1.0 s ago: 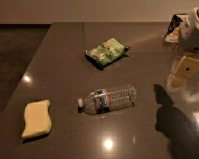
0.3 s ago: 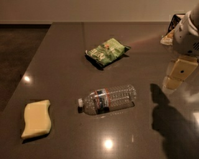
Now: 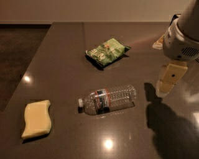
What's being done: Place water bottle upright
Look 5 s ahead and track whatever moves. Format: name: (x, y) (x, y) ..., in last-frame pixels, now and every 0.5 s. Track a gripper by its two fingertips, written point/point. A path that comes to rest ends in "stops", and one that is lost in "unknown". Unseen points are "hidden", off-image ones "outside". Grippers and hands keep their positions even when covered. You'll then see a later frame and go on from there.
clear plastic water bottle: (109, 99) (109, 99) (109, 99) (109, 99) (109, 99) (108, 98) (107, 97) (115, 88) (124, 73) (127, 63) (129, 55)
robot gripper: (161, 95)/(154, 47) (150, 101)/(141, 55) (139, 107)/(126, 63) (131, 113)/(116, 69) (123, 120)/(106, 75) (113, 119)/(100, 80) (105, 110)/(101, 87) (109, 100)/(107, 78) (115, 83)/(114, 61) (118, 72)/(120, 50) (120, 63)/(124, 43)

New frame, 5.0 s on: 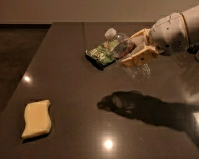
clear plastic water bottle: (129, 55) (128, 54) (126, 57) (125, 60) (124, 63) (123, 63) (123, 63) (123, 65) (123, 66) (123, 66) (123, 65)
robot gripper: (120, 63)/(124, 43) (119, 62)/(125, 43) (117, 63)/(123, 47) (116, 66)/(122, 51) (116, 68)/(123, 54) (115, 67)/(123, 54) (115, 67)/(123, 55) (116, 69)/(123, 56) (116, 70)/(124, 57) (116, 71)/(124, 56) (115, 72)/(124, 53)

